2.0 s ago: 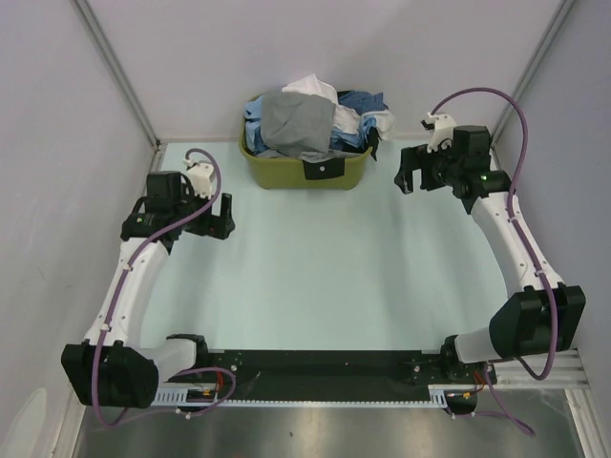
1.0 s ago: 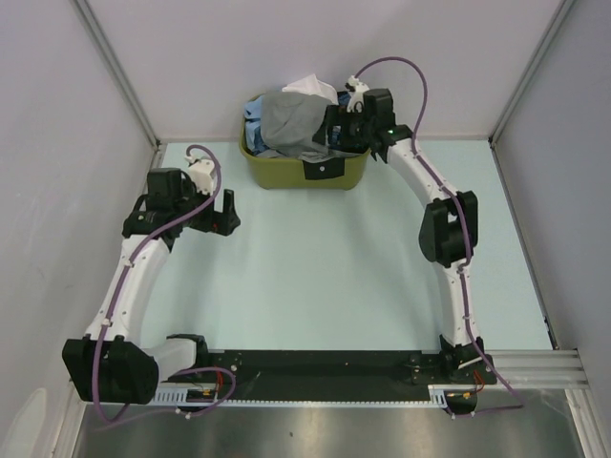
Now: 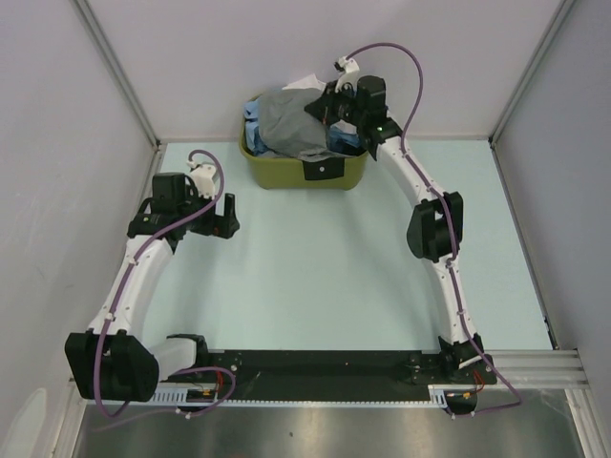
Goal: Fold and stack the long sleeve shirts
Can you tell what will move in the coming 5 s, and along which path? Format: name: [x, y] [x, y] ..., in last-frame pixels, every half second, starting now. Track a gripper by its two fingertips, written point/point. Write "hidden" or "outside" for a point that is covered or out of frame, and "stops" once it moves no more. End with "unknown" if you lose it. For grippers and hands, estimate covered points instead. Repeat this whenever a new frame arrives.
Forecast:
grey long sleeve shirt: [294, 123] [294, 80] [307, 76] [315, 152] [371, 240] [401, 263] [406, 264] [388, 240] [372, 228] [372, 233] [384, 234]
robot's left gripper: [208, 218]/[237, 225] [207, 216]/[237, 222] [206, 213]/[236, 219] [199, 210]/[231, 215] [213, 216]/[239, 230] [282, 258]/[298, 279] [306, 257]/[314, 269] [248, 234]/[248, 234] [213, 190]/[213, 190] [254, 177]/[254, 177] [258, 182]/[258, 182]
robot's right gripper: [305, 108]/[305, 108] [310, 22]/[310, 22] outside outside [447, 225]/[480, 226] [418, 228]/[445, 225] [422, 225]/[440, 219] [443, 197]/[443, 197] [463, 204]/[464, 203] [407, 193]/[425, 172] [383, 188]/[384, 186]

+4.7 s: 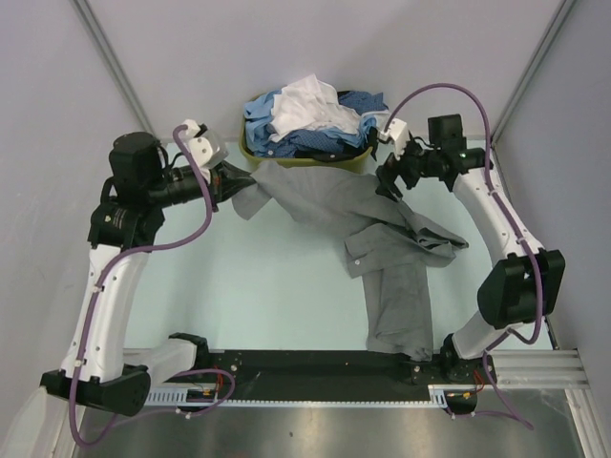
grey long sleeve shirt: [372, 235] [390, 233] [407, 232] [420, 228] [423, 220] [424, 217] [425, 217] [422, 216] [410, 212] [384, 201] [353, 209]
robot's left gripper: [256, 177]/[256, 177] [294, 201]/[294, 201] [340, 256]/[343, 277] [340, 248]/[348, 262] [348, 253]/[355, 266] [353, 276]/[359, 291] [362, 278]/[370, 294] [336, 256]/[336, 256] [281, 202]/[281, 202] [260, 194]/[260, 194] [228, 159]/[228, 159]
robot's right gripper: [378, 191]/[393, 166] [393, 161]/[393, 161] [444, 134]/[444, 134] [443, 135]/[443, 135] [450, 126]/[450, 126] [451, 122]/[451, 122] [451, 121]/[451, 121] [468, 118]/[468, 118] [499, 126]/[499, 126] [484, 138]/[484, 138] [479, 137]/[479, 137]

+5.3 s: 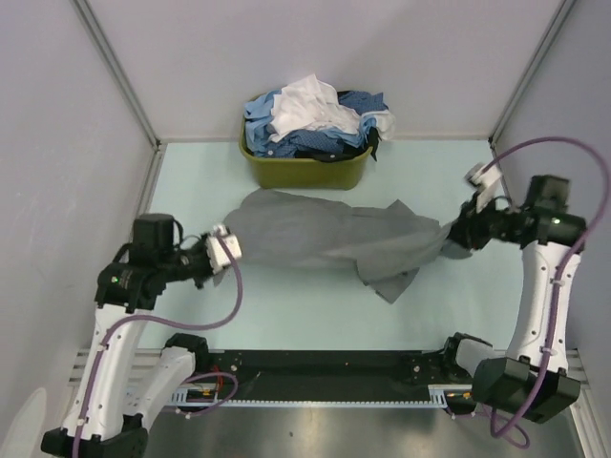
grey long sleeve shirt: [339, 239] [333, 259] [332, 263] [332, 244] [330, 240] [328, 240] [328, 240] [337, 239] [363, 236] [389, 233] [373, 243]
robot's left gripper: [235, 260]/[235, 262] [261, 274]/[262, 298] [278, 285]/[278, 312] [278, 284]/[279, 302] [285, 265]/[289, 285] [284, 268]/[288, 287] [281, 269]/[286, 290] [279, 273]/[284, 293] [272, 252]/[280, 274] [269, 236]/[277, 262] [270, 247]/[277, 271]
robot's right gripper: [441, 233]/[444, 230] [425, 266]/[433, 256] [403, 323]/[404, 304] [373, 217]/[373, 217] [404, 218]/[418, 202] [388, 284]/[393, 272] [389, 271]/[393, 260] [391, 258]/[391, 258] [396, 218]/[396, 218] [520, 174]/[520, 174] [458, 215]/[458, 215]

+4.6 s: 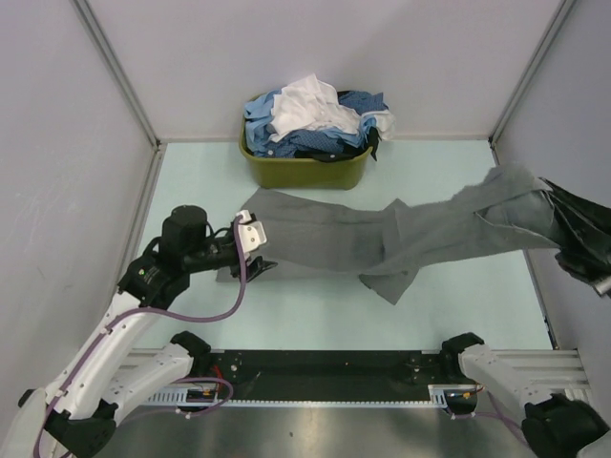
grey long sleeve shirt: [391, 233] [370, 244] [349, 255] [328, 267] [336, 272] [336, 272] [336, 272] [336, 272] [353, 282] stops
robot's left gripper: [269, 236]/[277, 262] [269, 248]/[276, 271] [261, 249]/[271, 265] [261, 244]/[271, 261] [257, 250]/[267, 272] [314, 285]/[314, 311] [323, 292]/[323, 317] [292, 267]/[297, 291] [265, 263]/[273, 284] [264, 216]/[275, 232] [262, 237]/[267, 245]
robot's right gripper: [530, 174]/[530, 174] [462, 213]/[462, 213] [447, 236]/[447, 236] [352, 264]/[352, 264] [371, 327]/[368, 285] [414, 249]/[433, 235] [392, 257]/[408, 248] [417, 258]/[417, 258] [466, 322]/[479, 304] [444, 239]/[462, 231] [419, 221]/[427, 219]

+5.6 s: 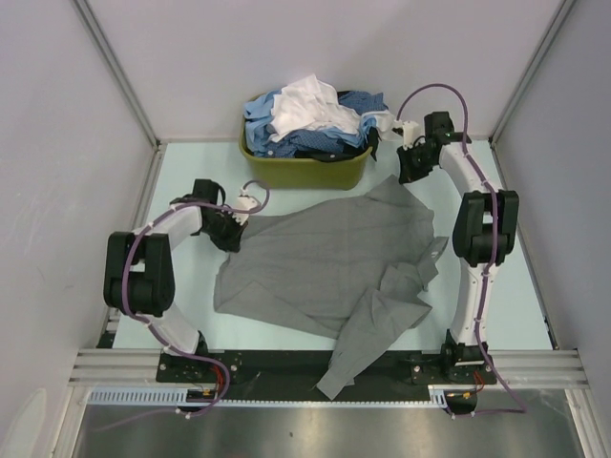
grey long sleeve shirt: [342, 273] [336, 283] [337, 289] [337, 291] [337, 290] [338, 285] [339, 279] [340, 275] [340, 273] [342, 266] [344, 260]
robot's left gripper: [239, 250]/[239, 250] [239, 253]/[239, 253] [240, 257]/[240, 257] [240, 257]/[240, 257] [240, 257]/[240, 257] [240, 257]/[240, 257] [238, 225]/[246, 236] [259, 208]/[265, 221] [260, 216]/[261, 219] [240, 203]/[240, 203] [244, 190]/[252, 201]
robot's right gripper: [401, 182]/[401, 182] [392, 241]/[392, 241] [391, 249]/[404, 236] [396, 248]/[413, 247] [396, 243]/[397, 244] [415, 214]/[415, 214] [411, 175]/[411, 175] [416, 198]/[416, 198] [416, 197]/[416, 197] [415, 174]/[415, 174] [414, 171]/[414, 171]

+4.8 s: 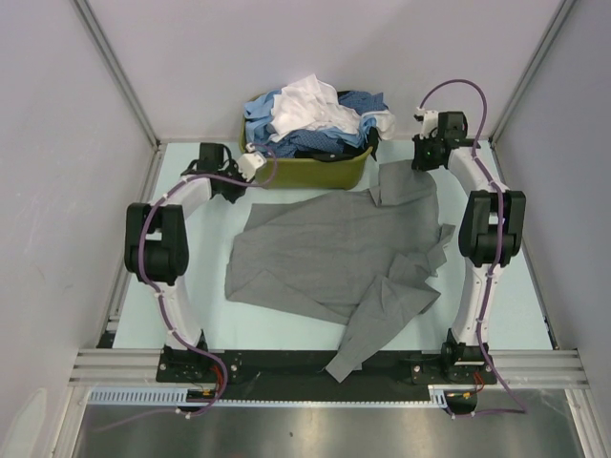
robot's left gripper: [242, 190]/[245, 194] [253, 201]/[261, 215] [263, 212]/[263, 212] [248, 199]/[253, 210] [264, 257]/[266, 281] [268, 269]/[269, 295] [269, 264]/[268, 288] [270, 266]/[266, 284] [261, 286]/[261, 286] [270, 270]/[266, 288] [267, 286]/[267, 287]
robot's right gripper: [414, 167]/[414, 167] [413, 179]/[413, 179] [412, 179]/[412, 179] [402, 184]/[425, 175] [412, 276]/[421, 248] [426, 310]/[428, 290] [423, 298]/[423, 298] stops

